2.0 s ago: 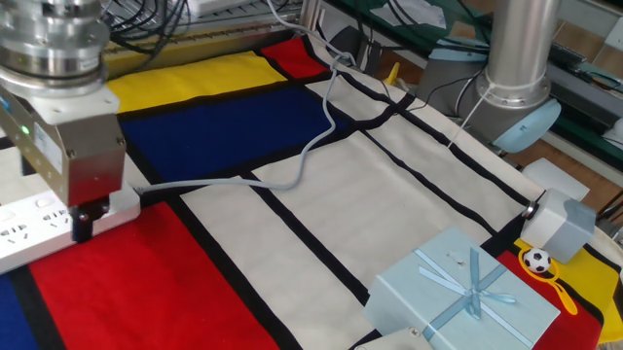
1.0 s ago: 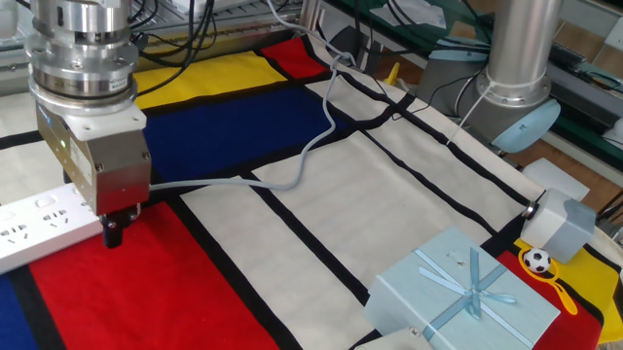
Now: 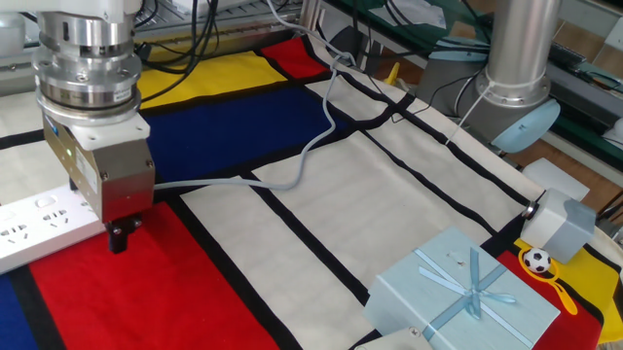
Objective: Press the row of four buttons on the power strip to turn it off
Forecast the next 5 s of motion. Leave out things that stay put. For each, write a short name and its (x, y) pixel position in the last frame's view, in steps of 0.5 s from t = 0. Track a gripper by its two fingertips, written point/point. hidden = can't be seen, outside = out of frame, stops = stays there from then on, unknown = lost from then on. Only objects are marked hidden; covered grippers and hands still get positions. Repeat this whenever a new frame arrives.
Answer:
gripper: (104, 222)/(96, 210) (106, 222)/(98, 210) (107, 223)/(100, 211) (108, 222)/(100, 210) (92, 204)/(83, 192) (66, 219)/(57, 207) (62, 232)/(53, 220) (62, 237)/(54, 225) (67, 239)/(59, 226) stops

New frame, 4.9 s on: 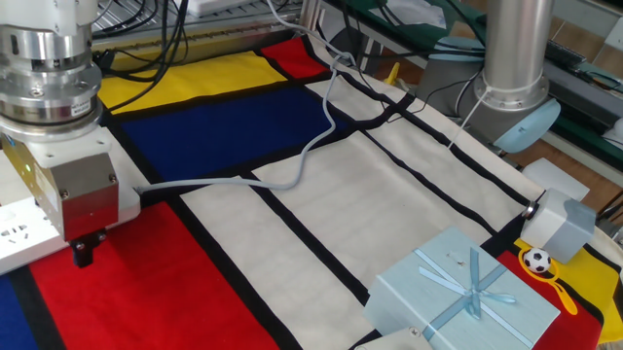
gripper: (70, 237)/(61, 224) (73, 237)/(65, 224) (66, 225)/(57, 213) (38, 235)/(29, 221) (28, 244)/(18, 230) (27, 242)/(8, 216) (32, 248)/(3, 208) (39, 253)/(9, 215) (29, 249)/outside (52, 264)/(5, 216) (45, 272)/(11, 237)

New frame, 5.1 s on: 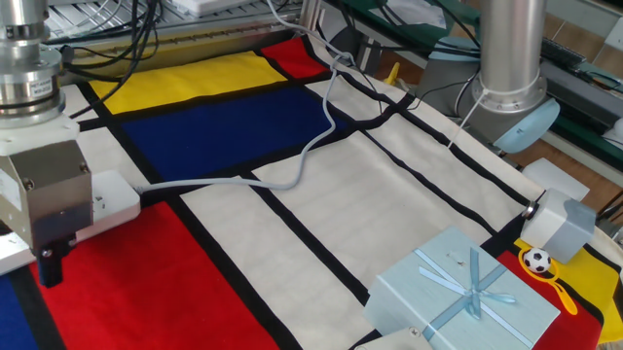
gripper: (45, 273)/(11, 238) (39, 272)/outside (33, 262)/outside (42, 258)/(3, 210) (45, 263)/(9, 214) (43, 265)/(8, 216) (37, 265)/(2, 215) (37, 268)/(1, 218) (41, 268)/(5, 218) (43, 268)/(9, 219) (40, 259)/(4, 209)

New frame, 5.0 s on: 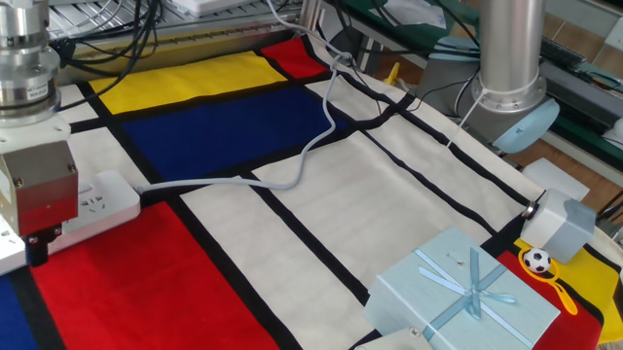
gripper: (38, 258)/(1, 208) (25, 266)/outside (28, 273)/outside (30, 277)/outside (7, 282)/outside outside outside outside outside outside outside

